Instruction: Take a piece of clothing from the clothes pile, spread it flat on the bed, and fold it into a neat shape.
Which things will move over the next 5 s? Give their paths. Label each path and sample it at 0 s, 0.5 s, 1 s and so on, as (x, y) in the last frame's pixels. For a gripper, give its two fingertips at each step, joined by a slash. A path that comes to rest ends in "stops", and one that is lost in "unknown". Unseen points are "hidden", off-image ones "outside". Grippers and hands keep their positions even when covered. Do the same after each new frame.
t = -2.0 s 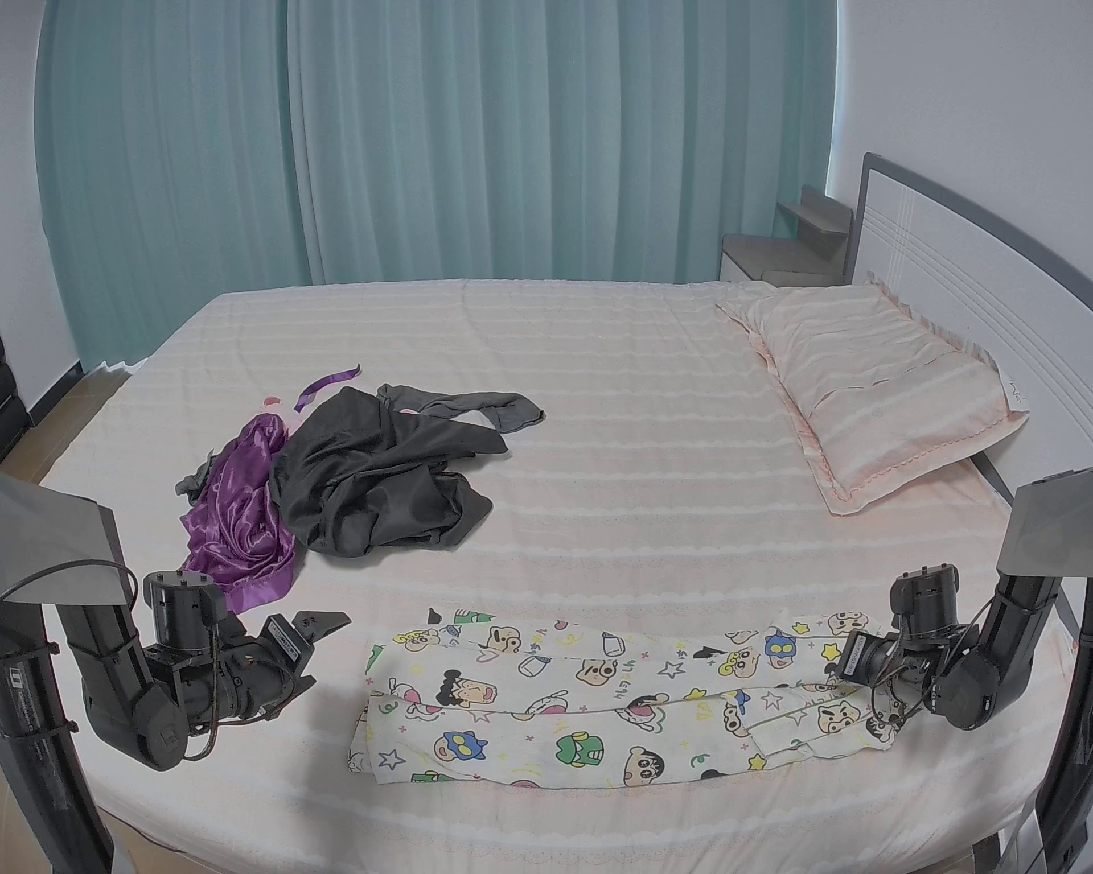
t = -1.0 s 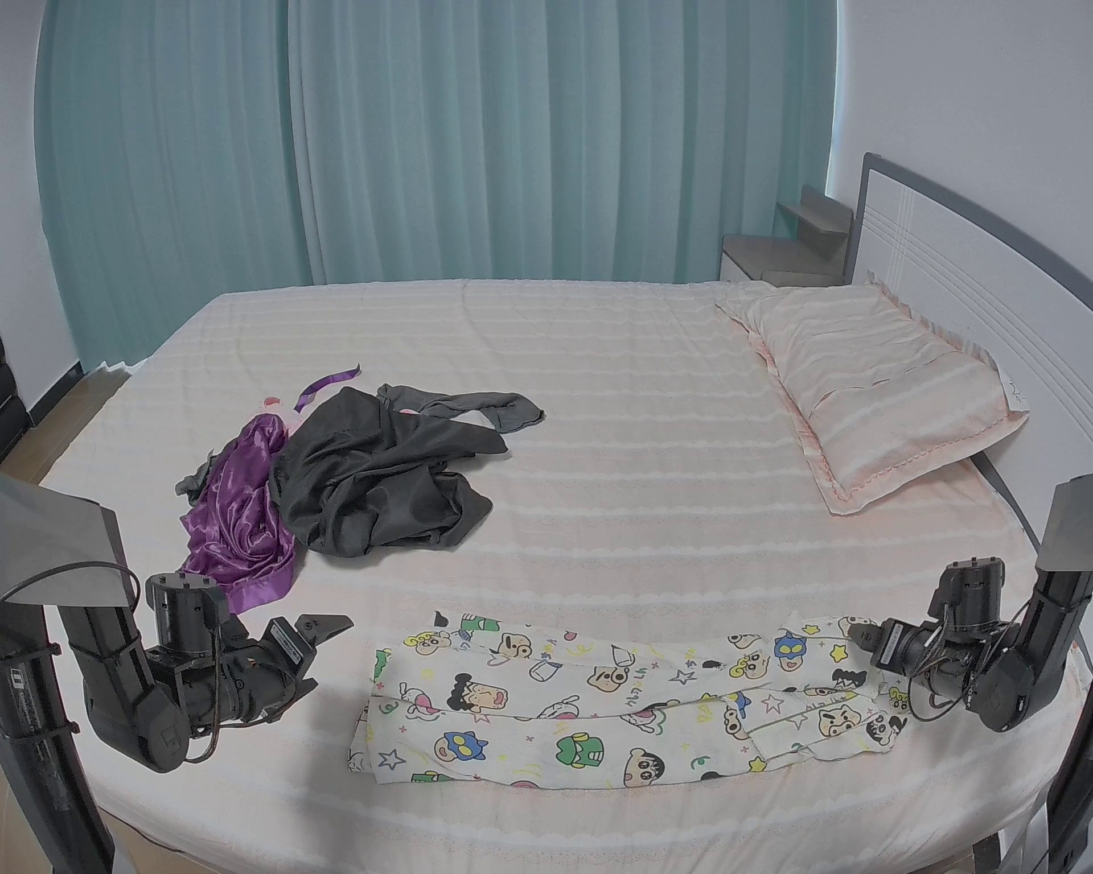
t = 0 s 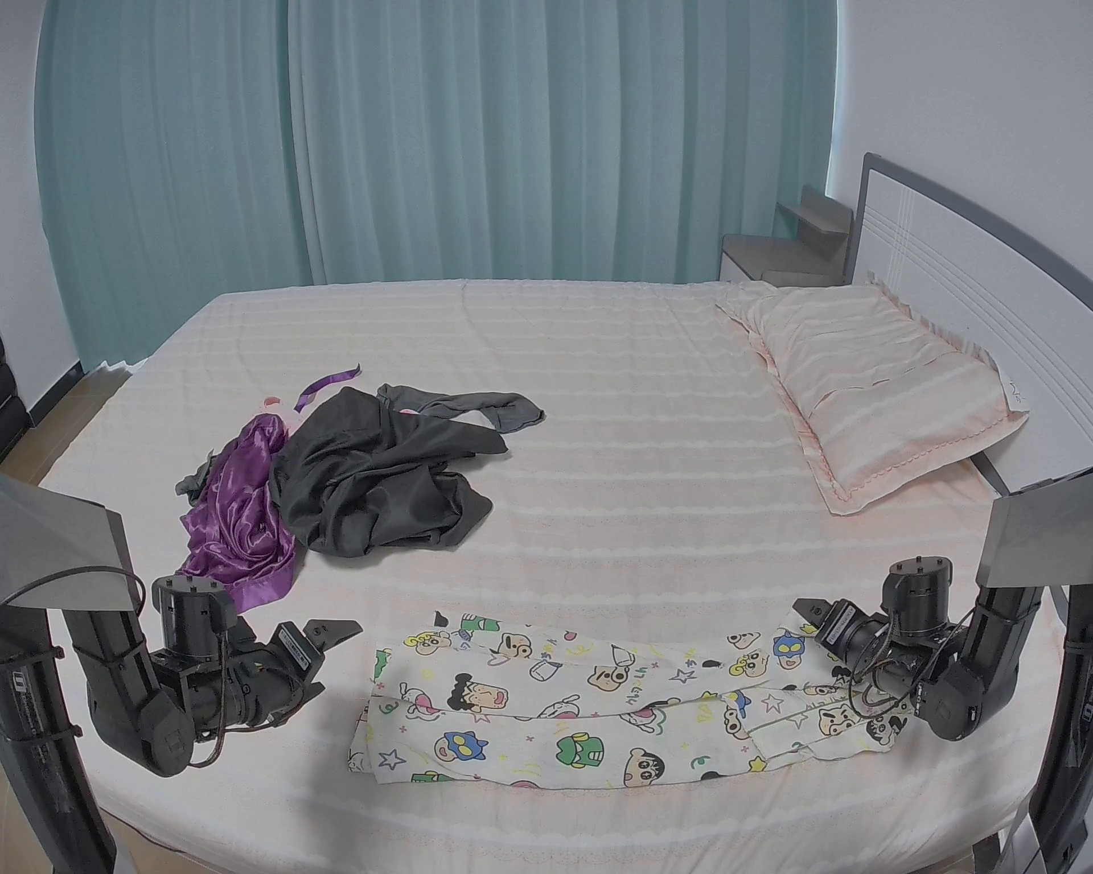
white cartoon-print garment: (618, 705) (617, 702) (669, 700) (693, 701) (698, 682) (698, 679) (701, 697) stops
robot's left gripper: (322, 683)/(358, 628) (320, 692)/(361, 642) (320, 700)/(362, 650) (339, 718)/(386, 671) (347, 727)/(397, 682) (345, 718)/(395, 673) (392, 678)/(447, 638) (467, 624)/(526, 587) (491, 635)/(555, 611) (508, 639)/(549, 626) (513, 632)/(516, 631)
robot's right gripper: (799, 605)/(847, 645) (809, 597)/(856, 639) (815, 585)/(861, 628) (816, 580)/(862, 624) (815, 581)/(861, 624) (815, 580)/(861, 623) (813, 582)/(859, 625) stops

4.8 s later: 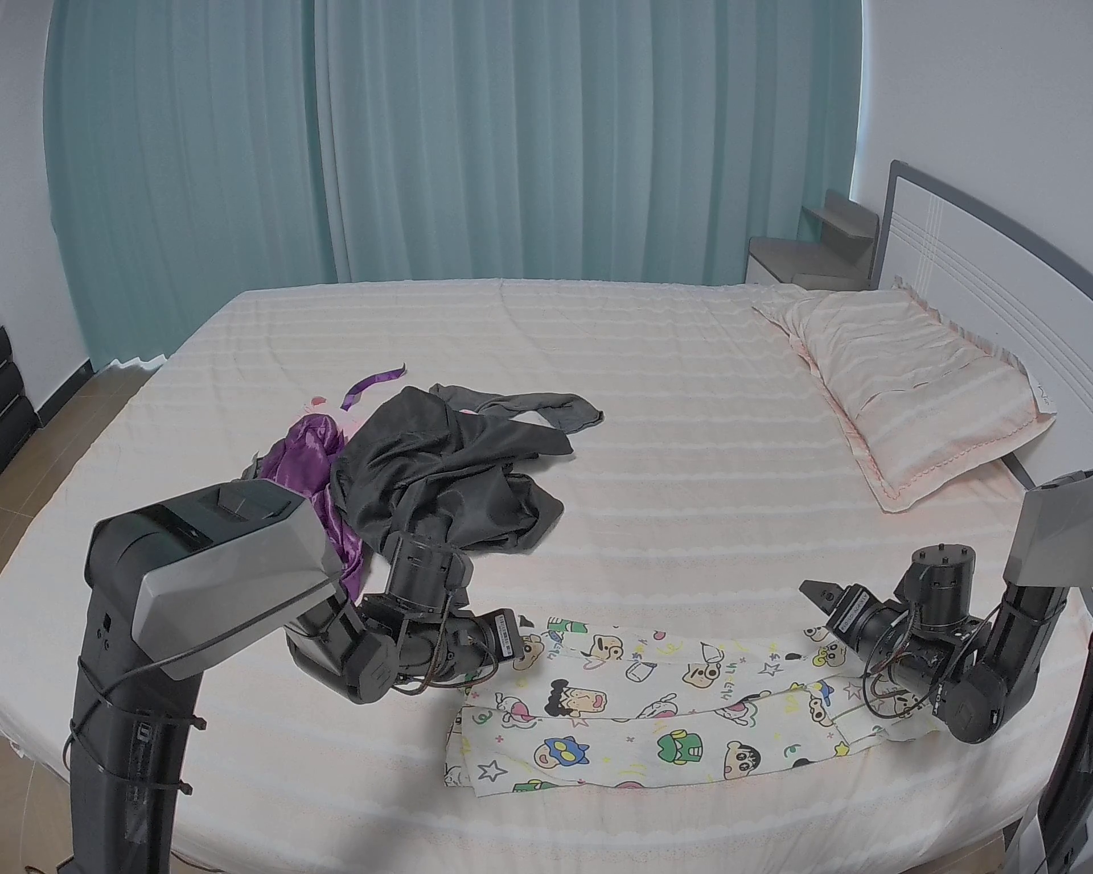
robot's left gripper: (517, 642)/(520, 641) (505, 629)/(508, 628) (482, 677)/(486, 676) (484, 717)/(488, 716) (468, 669)/(537, 638) (519, 679)/(590, 655) (505, 741)/(584, 725) (490, 676)/(565, 650) (491, 674)/(565, 654) (490, 697)/(566, 683) (516, 690)/(542, 686)

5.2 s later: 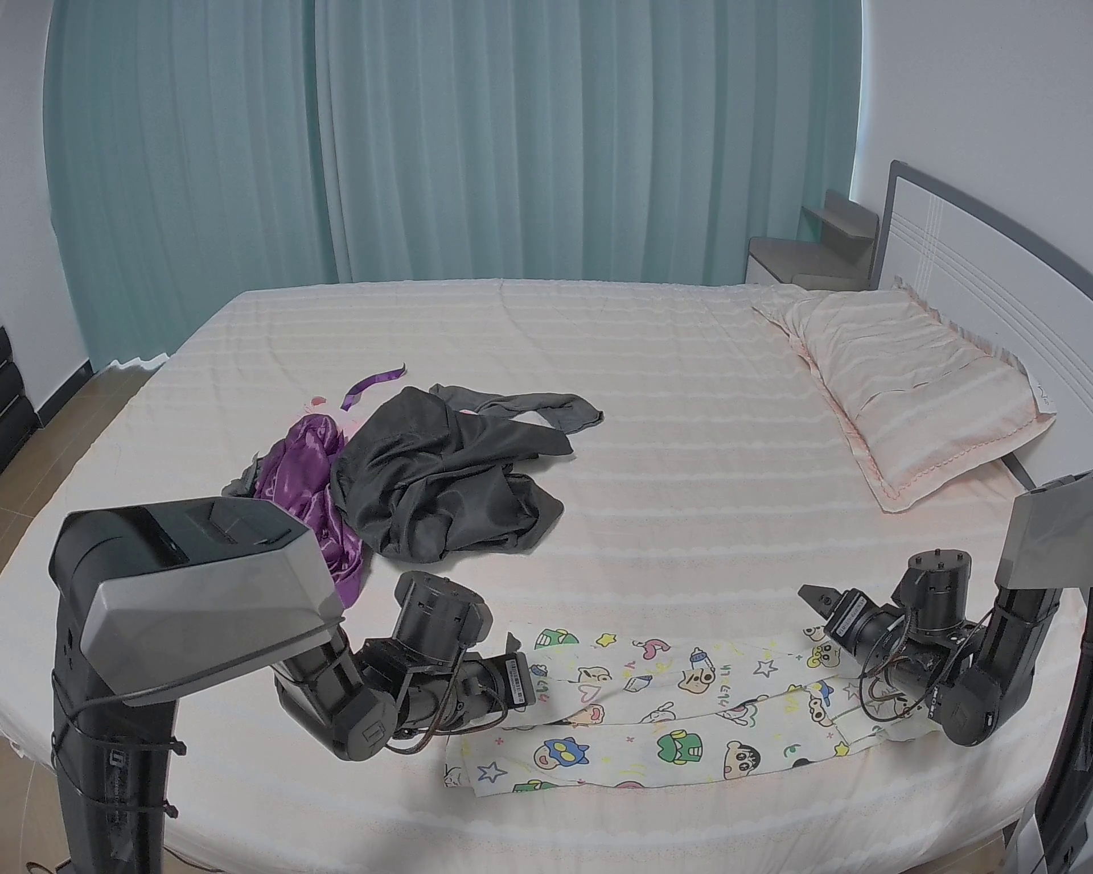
white cartoon-print garment: (702, 705) (693, 696) (685, 688) (683, 685) (683, 684) (683, 682) (682, 671) (681, 660) (681, 652) (688, 674) (695, 698)
robot's left gripper: (521, 680)/(524, 679) (535, 610)/(539, 608) (534, 572)/(537, 571) (538, 565)/(541, 564) (538, 567)/(541, 566) (535, 565)/(539, 564) (529, 537)/(532, 536) (527, 498)/(530, 497) (508, 501)/(511, 500) (496, 565)/(499, 564) (491, 634)/(494, 633)
robot's right gripper: (804, 591)/(851, 633) (804, 592)/(851, 633) (817, 595)/(863, 637) (848, 613)/(888, 663) (871, 620)/(903, 674) (886, 622)/(904, 656) (902, 624)/(903, 626) (909, 589)/(910, 592) (912, 575)/(913, 578) (905, 609)/(906, 612) (899, 643)/(901, 646)

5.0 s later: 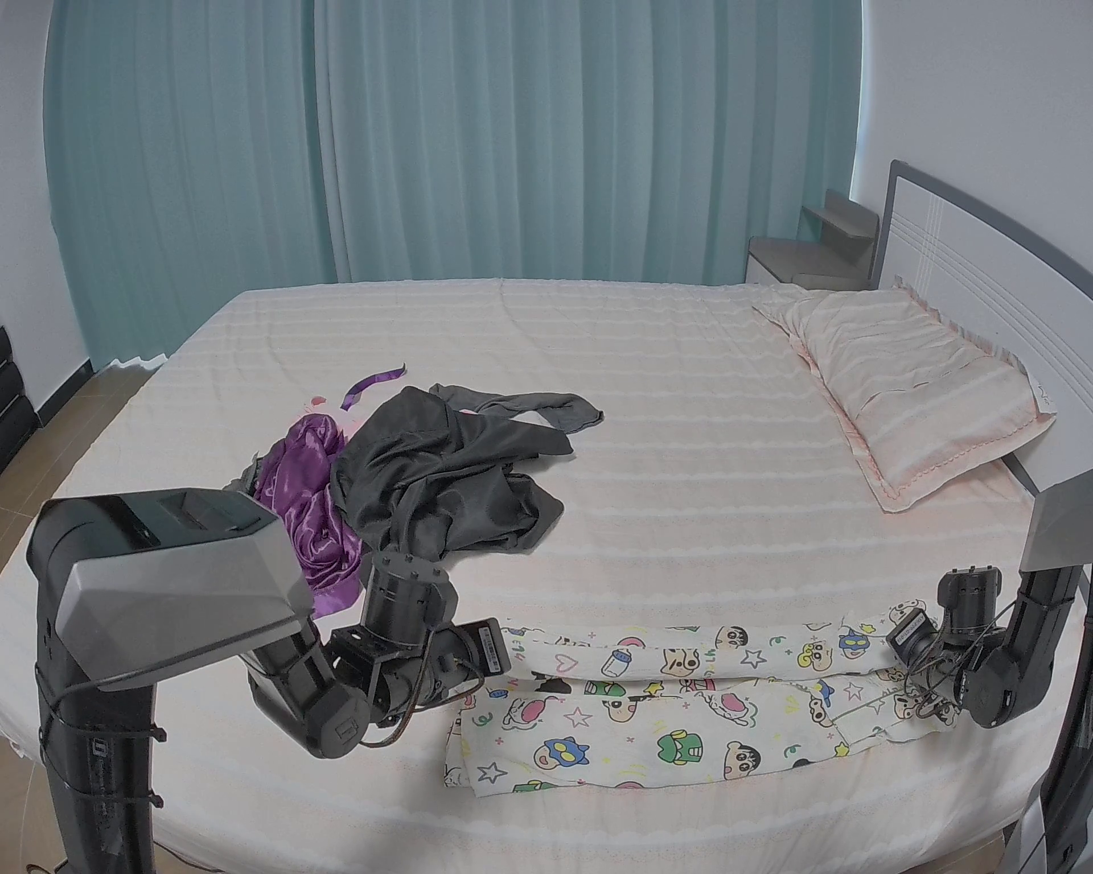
white cartoon-print garment: (695, 698) (695, 698) (695, 698) (695, 698) (695, 698) (694, 698) (691, 697) (671, 694) (634, 691) (536, 685) (468, 679)
robot's left gripper: (491, 634)/(494, 633) (489, 681)/(492, 680) (438, 699)/(516, 692) (434, 671)/(509, 660) (458, 687)/(534, 682) (481, 696)/(534, 697) (500, 693)/(505, 693) (494, 685)/(499, 684) (411, 656)/(415, 655) (267, 611)/(271, 609) (208, 572)/(211, 569)
robot's right gripper: (899, 643)/(901, 646) (898, 650)/(899, 653) (882, 639)/(917, 688) (887, 620)/(922, 670) (885, 618)/(920, 668) (885, 616)/(919, 666) (890, 615)/(925, 664) (904, 613)/(941, 660) stops

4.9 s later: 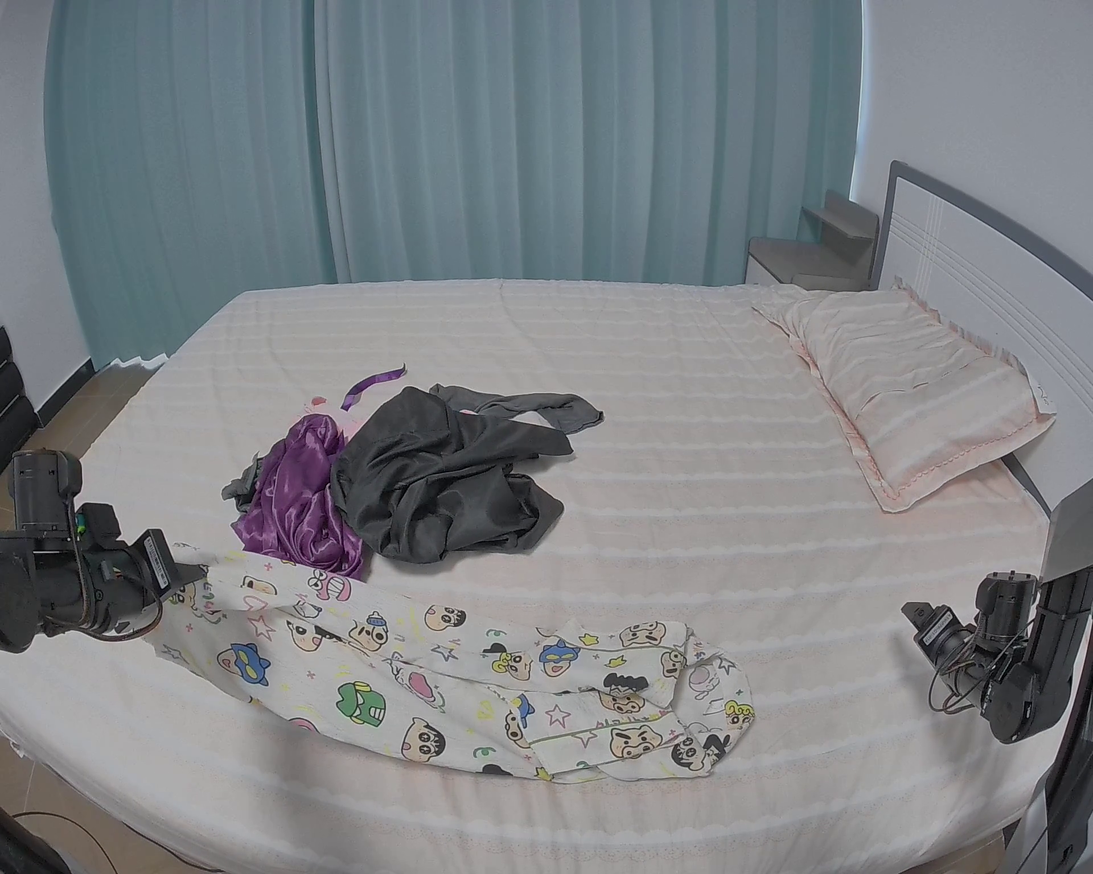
white cartoon-print garment: (458, 679) (510, 677) (562, 674) (593, 681) (599, 690) (609, 707) (611, 697) (606, 680) (644, 675) (668, 681) (671, 683)
robot's left gripper: (198, 577)/(201, 575) (321, 551)/(326, 548) (548, 560)/(554, 558) (645, 560)/(650, 557) (640, 578)/(705, 542) (600, 618)/(689, 569) (491, 676)/(571, 620) (465, 672)/(537, 611) (421, 684)/(480, 622) (416, 700)/(473, 640) (418, 706)/(476, 646)
robot's right gripper: (908, 609)/(942, 657) (905, 610)/(939, 659) (901, 613)/(935, 661) (898, 613)/(933, 661) (896, 613)/(931, 661) (895, 615)/(930, 662) (889, 619)/(925, 666) (875, 633)/(913, 679) (794, 682)/(846, 714) (726, 717)/(786, 739) (722, 726)/(763, 740)

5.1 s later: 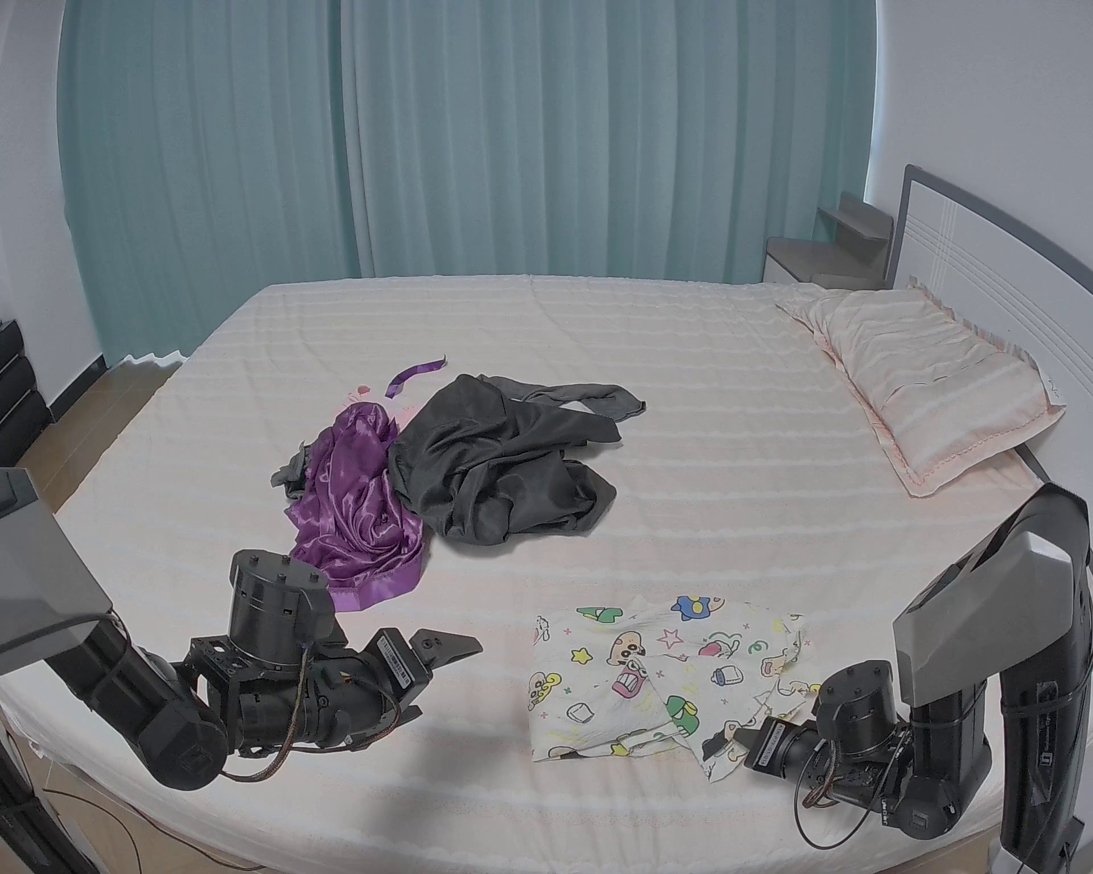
robot's right gripper: (738, 731)/(755, 737) (785, 721)/(787, 722) (827, 680)/(829, 681) (839, 660)/(841, 661) (816, 658)/(868, 677) (788, 604)/(842, 627) (752, 608)/(805, 625) (793, 594)/(795, 596) (809, 573)/(811, 574) (796, 570)/(831, 590) (780, 564)/(832, 590)

